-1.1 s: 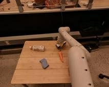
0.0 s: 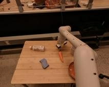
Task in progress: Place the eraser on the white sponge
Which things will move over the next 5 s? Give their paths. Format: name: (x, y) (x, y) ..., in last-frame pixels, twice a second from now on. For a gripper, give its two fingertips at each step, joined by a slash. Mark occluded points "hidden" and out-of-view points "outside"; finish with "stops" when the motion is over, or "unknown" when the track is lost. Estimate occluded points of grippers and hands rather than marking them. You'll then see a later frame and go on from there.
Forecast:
robot's right gripper: (59, 45)/(58, 45) (58, 46)/(58, 45) (57, 46)/(57, 46) (56, 47)/(56, 47) (56, 49)/(55, 48) (53, 50)/(53, 50) (51, 52)/(51, 52) (48, 55)/(47, 54) (46, 56)/(45, 56) (44, 57)/(43, 56) (44, 57)/(43, 57)

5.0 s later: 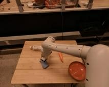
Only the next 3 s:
robot's right gripper: (44, 57)/(43, 57) (44, 58)/(42, 57) (45, 59)/(41, 57) (45, 59)/(40, 57) (46, 60)/(39, 56) (45, 59)/(39, 57) (47, 60)/(38, 56)

